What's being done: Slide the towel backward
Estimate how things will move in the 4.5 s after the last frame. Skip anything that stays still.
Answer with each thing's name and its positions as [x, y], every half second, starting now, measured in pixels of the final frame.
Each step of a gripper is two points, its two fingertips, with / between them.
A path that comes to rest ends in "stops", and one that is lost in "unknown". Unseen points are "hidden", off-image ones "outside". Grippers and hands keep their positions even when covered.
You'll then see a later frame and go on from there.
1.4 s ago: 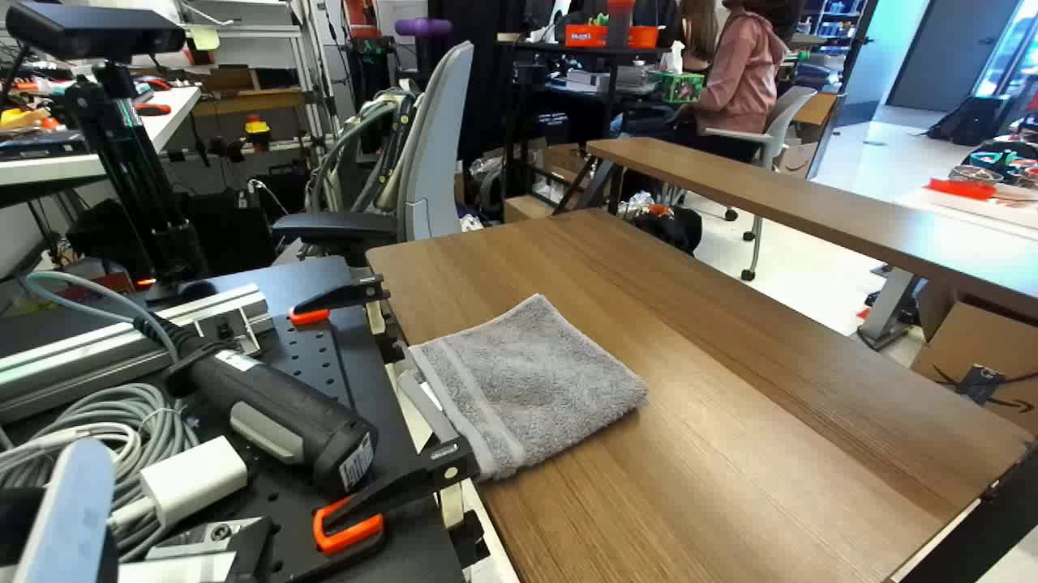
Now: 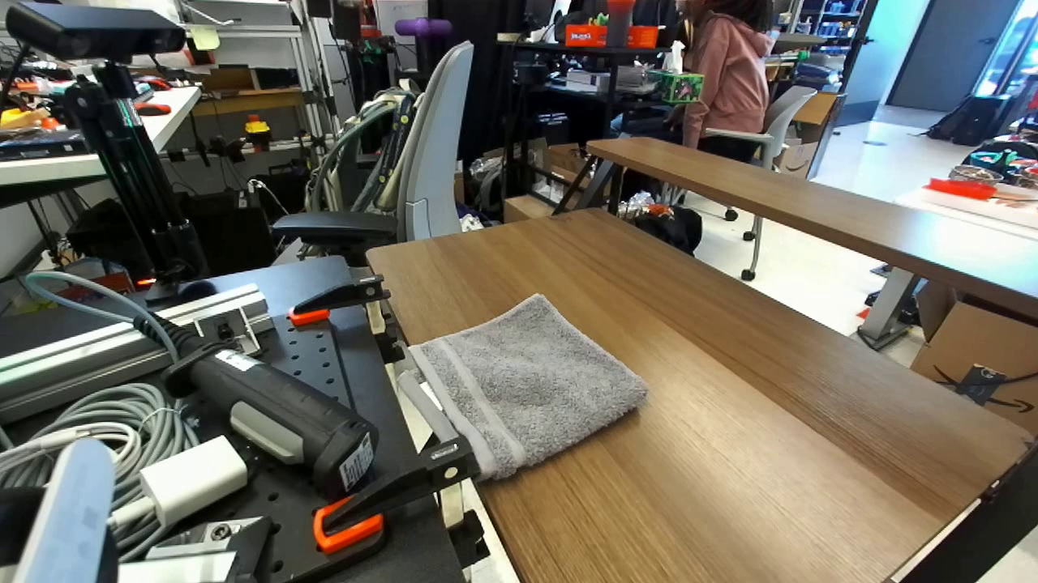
gray folded towel: [521, 384] [521, 384] [521, 384] [521, 384] [523, 384] [537, 385] [617, 395] [721, 415] [798, 427] [830, 428]
gripper: [351, 38]/[324, 19] [424, 159]/[395, 135] [464, 269]/[437, 233] [506, 344]/[479, 296] [521, 402]/[497, 343] [538, 431]/[515, 368] [616, 442]/[591, 374] [724, 469]/[689, 392] [817, 486]/[772, 405] [836, 481]/[790, 402]

